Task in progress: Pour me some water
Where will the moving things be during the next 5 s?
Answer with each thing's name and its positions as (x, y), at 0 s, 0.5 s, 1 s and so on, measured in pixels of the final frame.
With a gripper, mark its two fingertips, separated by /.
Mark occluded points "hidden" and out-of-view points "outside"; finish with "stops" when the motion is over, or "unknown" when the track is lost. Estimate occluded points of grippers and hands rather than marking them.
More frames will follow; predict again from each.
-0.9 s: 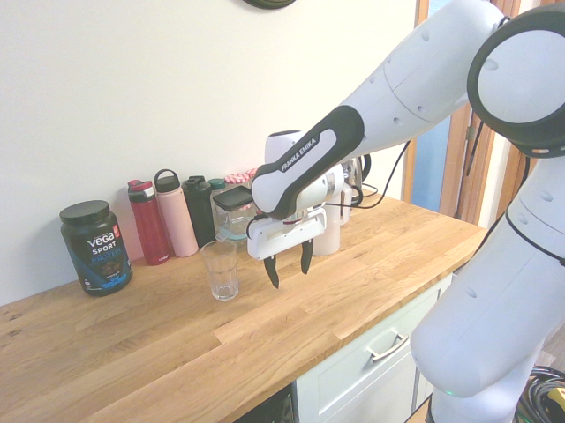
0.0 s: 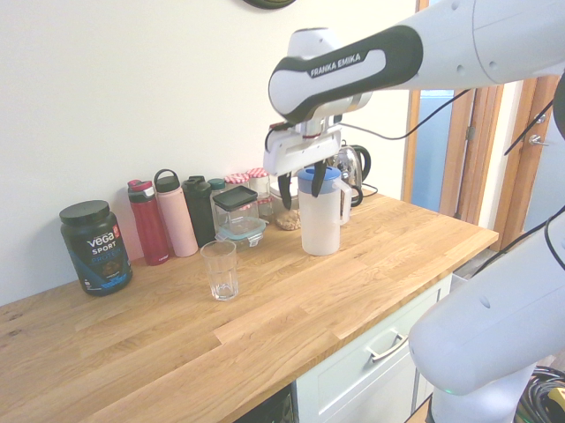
translucent pitcher with blue lid: (321, 211) (321, 211) (321, 211) (321, 211) (321, 211) (321, 211) (320, 210) (313, 202) (281, 204) (262, 220) (265, 227)
robot gripper: (288, 210)/(315, 197) (321, 186)/(344, 175) (335, 190)/(358, 180) (329, 201)/(353, 190) (328, 203)/(350, 192) (333, 201)/(345, 194) (335, 199)/(341, 195) (328, 190)/(334, 187) (299, 188)/(305, 184) (276, 197)/(281, 192) (274, 199)/(277, 194)

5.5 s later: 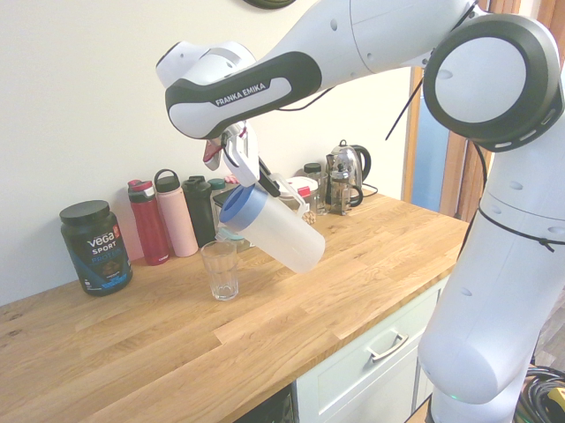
translucent pitcher with blue lid: (274, 228) (275, 233) (275, 233) (274, 230) (273, 228) (269, 229) (269, 228) (297, 216) (304, 213) (298, 210) (302, 213)
robot gripper: (277, 196)/(280, 190) (275, 200)/(276, 194) (275, 201)/(275, 196) (273, 200)/(274, 194) (271, 198)/(272, 193) (271, 198)/(272, 193) (275, 196)/(278, 191) (309, 188)/(313, 184) (320, 193)/(325, 190) (317, 197)/(323, 194) (321, 202)/(326, 198)

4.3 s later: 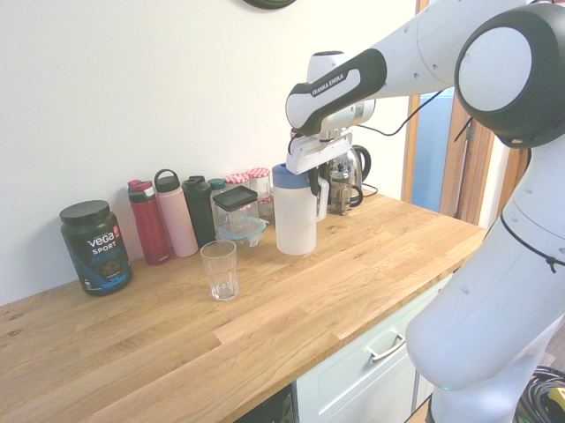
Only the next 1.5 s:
translucent pitcher with blue lid: (297, 209) (301, 212) (305, 215) (307, 217)
robot gripper: (316, 196)/(321, 192) (320, 200)/(325, 196) (323, 205)/(329, 201) (326, 208)/(331, 204)

